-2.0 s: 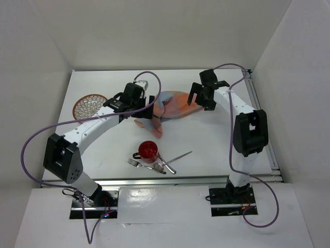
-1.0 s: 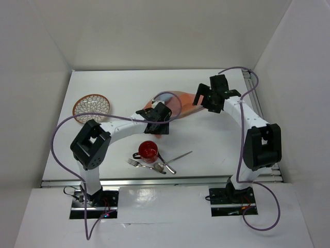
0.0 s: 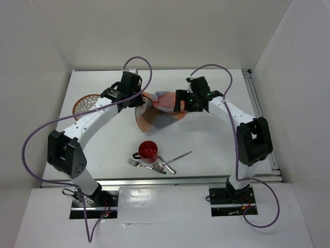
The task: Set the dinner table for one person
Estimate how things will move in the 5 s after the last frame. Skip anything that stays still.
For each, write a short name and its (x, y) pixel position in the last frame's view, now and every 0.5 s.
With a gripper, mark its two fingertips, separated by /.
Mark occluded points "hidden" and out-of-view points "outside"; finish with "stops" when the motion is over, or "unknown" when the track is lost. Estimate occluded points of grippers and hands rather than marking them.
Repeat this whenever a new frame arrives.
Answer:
checkered cloth placemat: (162, 110) (161, 112) (159, 109) (157, 90) (146, 95) (158, 103) (162, 102) (162, 103) (164, 109) (163, 114) (163, 114)
robot's left gripper: (142, 102)/(142, 102) (140, 104)/(140, 104) (137, 102)/(137, 102) (121, 79)/(121, 79) (108, 62)/(108, 62) (129, 77)/(132, 75) (120, 92)/(132, 86) (128, 111)/(139, 107) (124, 115)/(134, 112) (122, 119)/(134, 117) (123, 128)/(134, 126)
robot's right gripper: (174, 110)/(189, 110) (152, 109)/(165, 104) (153, 104)/(153, 104) (170, 75)/(171, 74) (178, 79)/(179, 78) (190, 84)/(199, 84) (191, 92)/(202, 95) (190, 100)/(201, 101) (201, 114)/(203, 115) (203, 111)/(211, 114) (196, 135)/(199, 136)

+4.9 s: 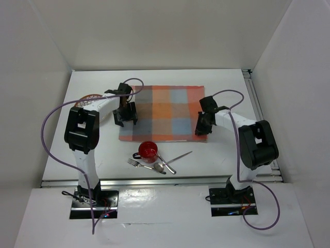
flower-patterned plate: (92, 109) (92, 109) (92, 109) (92, 109) (93, 108) (97, 106) (103, 101) (140, 94) (164, 104) (165, 107) (166, 107)
robot's left gripper: (123, 126)/(134, 123) (122, 129)/(133, 126) (116, 109)/(129, 106) (77, 124)/(88, 112) (87, 132)/(93, 120) (91, 122)/(91, 121) (93, 118)/(93, 118) (121, 99)/(121, 99) (151, 111)/(151, 111) (152, 115)/(153, 114) (143, 115)/(156, 108)
robot's right gripper: (196, 133)/(199, 134) (197, 135)/(199, 136) (194, 128)/(198, 129) (186, 116)/(198, 119) (186, 115)/(199, 118) (188, 113)/(201, 117) (190, 113)/(203, 117) (191, 115)/(204, 119) (200, 109)/(214, 113) (203, 109)/(217, 113) (194, 112)/(208, 116)

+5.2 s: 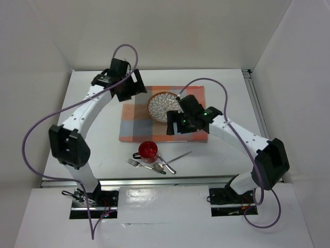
red mug: (147, 151) (147, 149) (146, 142) (161, 104) (189, 86) (191, 89) stops
silver fork: (146, 166) (146, 166) (146, 166) (146, 166) (146, 166) (146, 166) (146, 166) (146, 166) (146, 166) (145, 166) (142, 157)
robot's left gripper: (131, 98)/(145, 91) (110, 95)/(124, 87) (108, 98)/(123, 90) (114, 111)/(128, 104) (125, 143)/(140, 135) (129, 150)/(144, 142) (127, 160)/(141, 152) (135, 162)/(146, 155) (143, 169)/(153, 163) (146, 169)/(150, 166) (137, 165)/(138, 165)
robot's right gripper: (168, 133)/(182, 131) (151, 152)/(163, 148) (156, 144)/(157, 144) (173, 90)/(174, 90) (198, 86)/(199, 87) (200, 90)/(201, 90) (192, 87)/(207, 91) (195, 90)/(212, 95) (191, 101)/(208, 104) (190, 101)/(207, 104) (189, 102)/(205, 105)

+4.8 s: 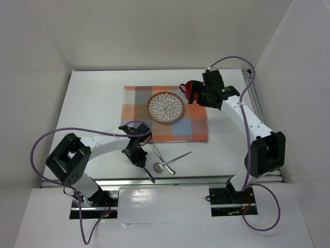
silver fork: (143, 167) (140, 141) (139, 115) stops
robot's left gripper: (142, 166)/(143, 166) (138, 139)/(139, 138) (138, 111)/(138, 111) (137, 116)/(140, 116) (129, 109)/(139, 109) (119, 110)/(130, 109) (121, 113)/(130, 112) (121, 115)/(131, 114) (121, 117)/(130, 116) stops
robot's right gripper: (190, 102)/(206, 105) (188, 104)/(205, 106) (191, 116)/(207, 118) (179, 140)/(196, 141) (169, 159)/(183, 157) (164, 162)/(175, 161) (166, 161)/(177, 151) (169, 164)/(171, 152) (170, 164)/(171, 156) (171, 160)/(171, 158) (171, 157)/(171, 157)

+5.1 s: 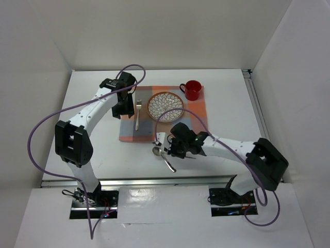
silver spoon: (172, 154) (181, 131) (192, 120) stops
silver table knife: (164, 157) (164, 157) (164, 157) (164, 157) (164, 157) (164, 157) (164, 157) (164, 158) (163, 158) (164, 147) (189, 129)
robot's left gripper: (120, 118)/(129, 117) (120, 117)/(130, 115) (119, 117)/(129, 115) (119, 117)/(129, 115) (119, 118)/(129, 116) (119, 118)/(129, 116) (116, 114)/(126, 112) stops
robot's right gripper: (172, 154)/(172, 154) (182, 131)/(182, 131) (191, 119)/(191, 119) (191, 122)/(191, 122) (189, 120)/(194, 120) (184, 116)/(194, 116) (160, 157)/(169, 151) (161, 159)/(164, 157) (162, 161)/(164, 160) (164, 152)/(165, 150) (189, 130)/(191, 129)

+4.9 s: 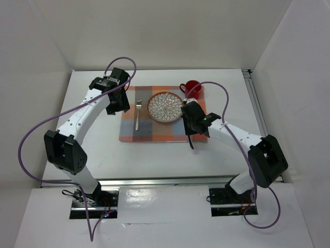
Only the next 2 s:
silver table knife: (188, 130) (197, 123) stops
robot's left gripper: (114, 113)/(124, 111) (113, 113)/(123, 110) (113, 112)/(123, 109) (113, 112)/(124, 109) (112, 102)/(124, 98)
robot's right gripper: (187, 131)/(189, 131) (196, 125)/(198, 125) (197, 122)/(199, 122) (199, 112)/(215, 115) (228, 110)/(242, 122)

